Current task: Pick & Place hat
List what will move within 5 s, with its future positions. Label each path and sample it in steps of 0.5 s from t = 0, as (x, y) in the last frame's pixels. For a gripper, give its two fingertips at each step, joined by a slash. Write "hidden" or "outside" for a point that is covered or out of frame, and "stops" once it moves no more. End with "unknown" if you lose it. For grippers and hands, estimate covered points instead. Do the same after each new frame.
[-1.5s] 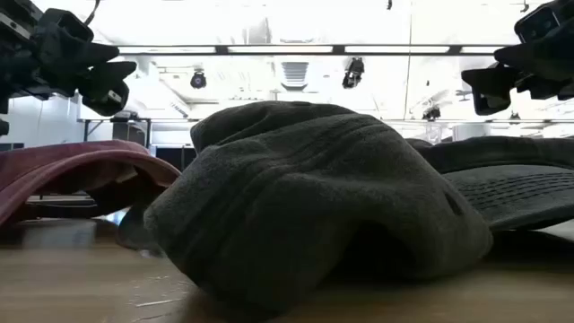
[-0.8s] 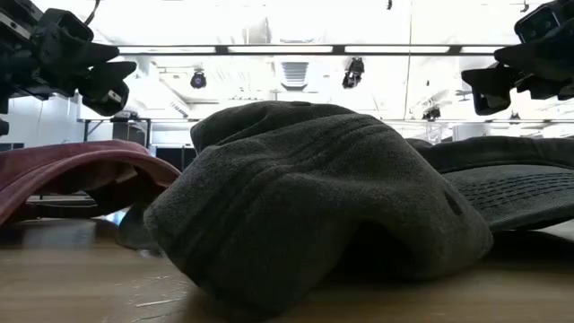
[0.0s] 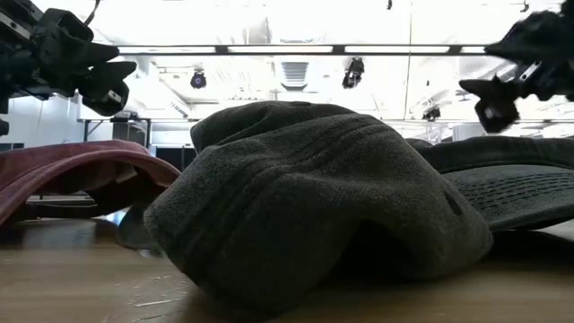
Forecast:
dark green baseball cap: (307, 205) (307, 205) (307, 205) (307, 205) (307, 205) (307, 205) (325, 201) (325, 201) (325, 201) (325, 201) (300, 199)
charcoal baseball cap: (509, 182) (509, 182) (509, 182) (509, 182) (509, 182) (508, 182) (499, 186) (499, 186) (499, 186) (499, 186) (478, 188)
robot's left gripper: (127, 67)/(113, 56) (127, 67)/(113, 56) (127, 67)/(113, 56) (127, 67)/(113, 56) (127, 67)/(113, 56) (127, 67)/(113, 56) (127, 67)/(113, 56) (127, 67)/(113, 56) (127, 65)/(113, 53) (126, 53)/(120, 34) (74, 114)/(76, 98)
robot's right gripper: (483, 52)/(462, 84) (471, 45)/(463, 83) (516, 23)/(510, 73) outside outside outside outside/(536, 174) outside outside/(267, 36) (93, 35)/(126, 98) (79, 149)/(112, 196)

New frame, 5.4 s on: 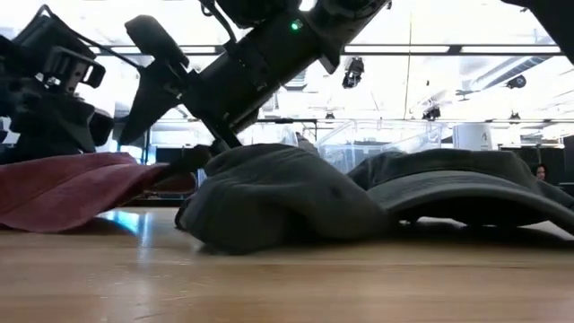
maroon baseball cap: (82, 190) (124, 169) (197, 76) (257, 118) (252, 172) (252, 172) (252, 172) (252, 172) hidden hidden hidden
dark green baseball cap: (280, 198) (268, 196) (265, 196) (265, 196) (265, 196) (265, 196) (258, 199) (248, 201) (242, 195) (247, 181) (251, 166)
charcoal baseball cap: (461, 189) (452, 192) (450, 193) (450, 193) (450, 193) (450, 193) (442, 197) (424, 199) (404, 197) (395, 194) (386, 190)
robot's left gripper: (85, 165)/(89, 155) (115, 153)/(119, 143) outside outside (157, 55)/(157, 44) (167, 93)/(166, 81) (175, 167)/(178, 161) (177, 168)/(180, 162) (160, 184)/(164, 176) (184, 160)/(189, 136) (203, 91)/(203, 91)
robot's right gripper: (125, 142)/(149, 177) (140, 139)/(141, 141) (245, 1)/(245, 1) (276, 62)/(276, 62) (259, 84)/(271, 93) (356, 60)/(385, 76) (269, 163)/(307, 184) (264, 237)/(297, 243) (262, 237)/(294, 243) (252, 230)/(284, 237) (307, 95)/(332, 116)

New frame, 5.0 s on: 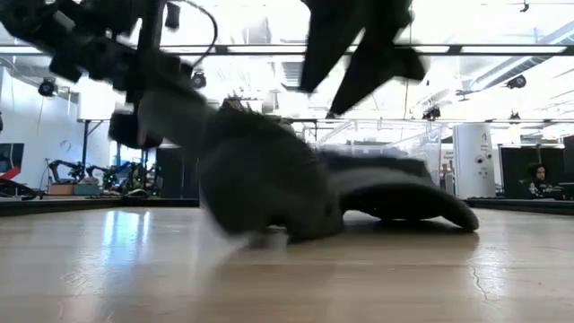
dark green baseball cap: (251, 166) (310, 114) (359, 81) (367, 127) (373, 165) stops
charcoal baseball cap: (386, 190) (410, 197) (429, 203) (429, 203) (429, 203) (424, 202) (398, 200) (382, 201) (377, 202) (371, 202) (361, 201)
robot's left gripper: (203, 91)/(203, 91) outside (318, 37)/(318, 37) (351, 103)/(351, 102) (333, 105)/(345, 96) (303, 22)/(311, 7) (262, 30)/(270, 9) (253, 34)/(260, 13) (275, 61)/(283, 39) (312, 119)/(324, 113) (330, 212)/(345, 207)
robot's right gripper: (307, 95)/(332, 116) (442, 73)/(469, 88) (502, 61)/(536, 74) (511, 58)/(541, 68) outside (570, 153)/outside (466, 165)/(505, 191) (421, 156)/(457, 186) (484, 183)/(535, 216) (433, 171)/(471, 199) (414, 172)/(449, 197)

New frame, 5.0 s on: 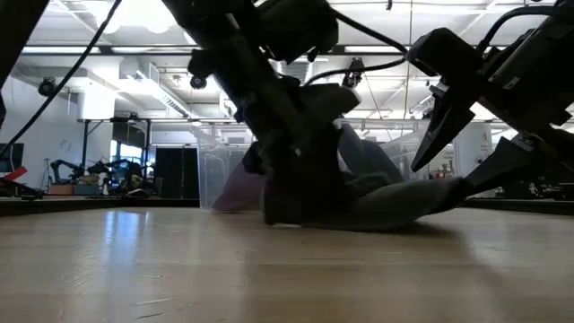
dark green baseball cap: (372, 169) (372, 169) (372, 169) (372, 169) (374, 170) (390, 172) (407, 174) stops
charcoal baseball cap: (361, 201) (358, 140) (355, 80) (367, 42) (366, 97) (371, 128) (380, 137) stops
clear plastic bin: (372, 165) (372, 165) (372, 165) (372, 165) (373, 165) (388, 165) (404, 162) stops
robot's left gripper: (330, 212)/(345, 207) (378, 178)/(397, 162) (354, 20)/outside outside outside outside outside outside outside outside outside
robot's right gripper: (414, 172)/(449, 197) (408, 171)/(437, 194) (438, 118)/(439, 119) outside (380, 91)/(380, 91) (395, 118)/(395, 118) (396, 133)/(397, 133) (399, 103)/(402, 104) (413, 45)/(421, 55) outside outside

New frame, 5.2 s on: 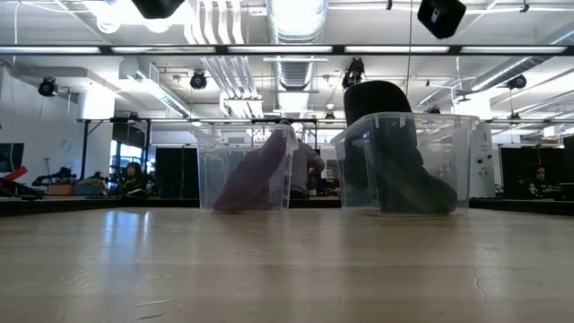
robot's left gripper: outside outside (106, 19)/outside (105, 34)/(81, 9) (125, 64)/(106, 54) (128, 70)/(111, 58) stops
robot's right gripper: outside outside/(403, 2) (441, 75)/(432, 99) (482, 180)/(470, 191) (485, 185)/(474, 196) (485, 185)/(474, 196) (485, 185)/(474, 196) (468, 124)/(455, 142) (492, 39)/(463, 57) (483, 59)/(459, 74) (482, 63)/(458, 77)

